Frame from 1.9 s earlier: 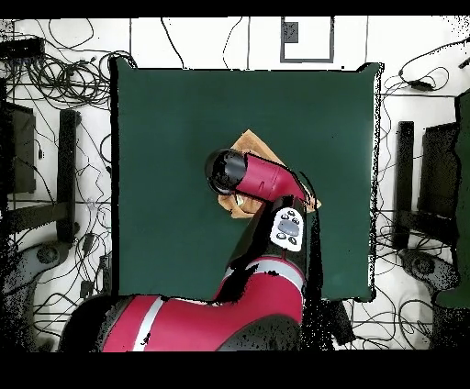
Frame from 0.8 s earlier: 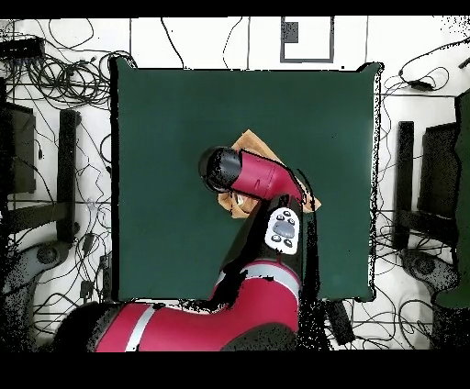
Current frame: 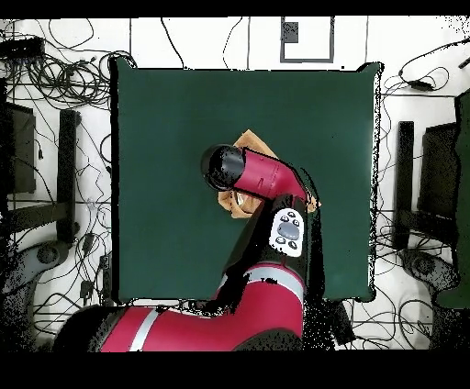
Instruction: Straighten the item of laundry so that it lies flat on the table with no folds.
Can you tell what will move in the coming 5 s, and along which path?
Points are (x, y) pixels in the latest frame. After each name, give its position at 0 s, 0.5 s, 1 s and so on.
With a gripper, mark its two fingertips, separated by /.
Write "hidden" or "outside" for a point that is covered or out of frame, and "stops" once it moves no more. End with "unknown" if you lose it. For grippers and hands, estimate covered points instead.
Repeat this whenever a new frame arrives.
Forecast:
gripper: (233, 162)/(244, 170) (233, 163)/(244, 171) (231, 167)/(242, 175) (231, 169)/(242, 177) (238, 174)/(238, 174) (238, 173)/(238, 173) (240, 172)/(240, 172) (252, 176)/(252, 176) (273, 195)/(273, 195) (268, 213)/(268, 213) (259, 235)/(259, 235)

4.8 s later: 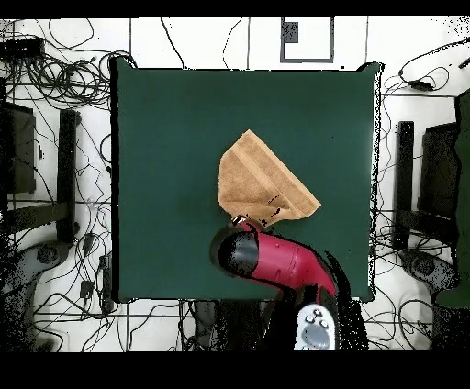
tan towel: (261, 185) (263, 190) (264, 193) (263, 195) (262, 198) (263, 206) (269, 222) (269, 229) (268, 233) stops
gripper: (262, 224)/(262, 224) (261, 242)/(261, 242) (271, 249)/(271, 249) (272, 245)/(272, 245) (257, 250)/(257, 250) (258, 269)/(258, 269) (282, 286)/(282, 286) (273, 294)/(273, 294) (249, 300)/(260, 309) (248, 299)/(259, 308) (250, 291)/(261, 300)

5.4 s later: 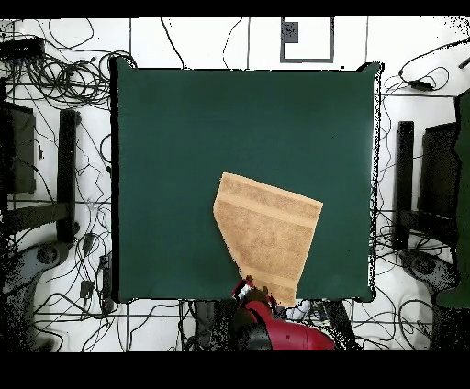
gripper: (253, 276)/(264, 285) (258, 257)/(270, 265) (259, 238)/(271, 245) (254, 226)/(266, 233) (243, 222)/(255, 227) (240, 229)/(253, 230) (234, 221)/(248, 219) (239, 211)/(252, 208) (256, 207)/(268, 201) (265, 201)/(277, 195) (274, 194)/(286, 187)

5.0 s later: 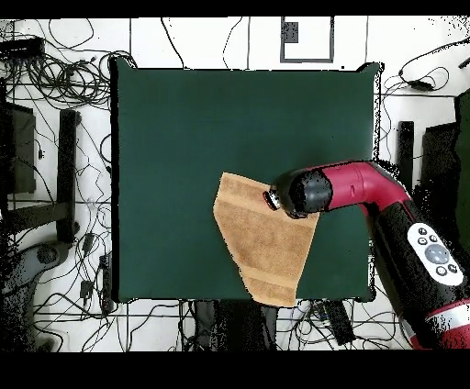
gripper: (274, 194)/(286, 187) (286, 190)/(299, 182) (296, 190)/(309, 182) (298, 195)/(309, 187) (297, 198)/(309, 190) (299, 196)/(310, 188) (305, 190)/(317, 181) (312, 182)/(324, 174) (311, 181)/(323, 173) (311, 181)/(323, 173) (300, 186)/(312, 178)

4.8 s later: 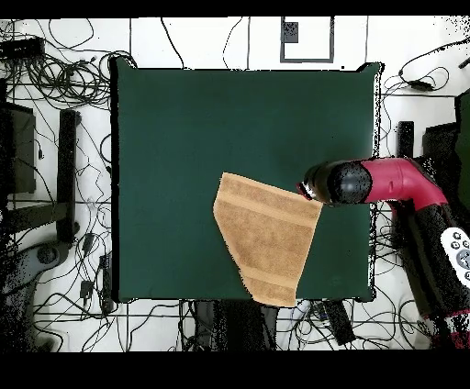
gripper: (306, 184)/(317, 175) (290, 190)/(301, 181) (287, 190)/(297, 182) (291, 189)/(301, 180) (294, 188)/(305, 179) (295, 189)/(306, 181) (301, 197)/(312, 188) (306, 201)/(317, 193) (311, 201)/(322, 193) (312, 200)/(323, 193) (307, 202)/(318, 194)

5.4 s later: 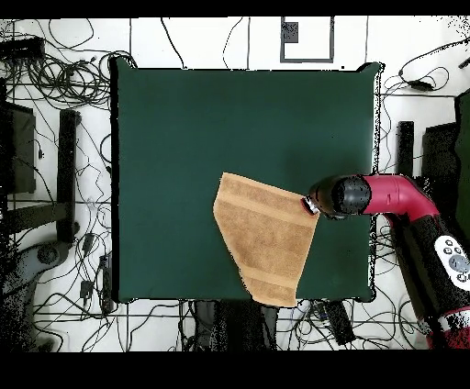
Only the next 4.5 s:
gripper: (307, 202)/(318, 194) (311, 199)/(313, 197) (312, 198)/(312, 198) (312, 198)/(312, 198) (312, 198)/(312, 198) (313, 198)/(313, 198) (313, 197)/(313, 197) (313, 197)/(313, 197) (314, 197)/(314, 197) (320, 190)/(320, 190)

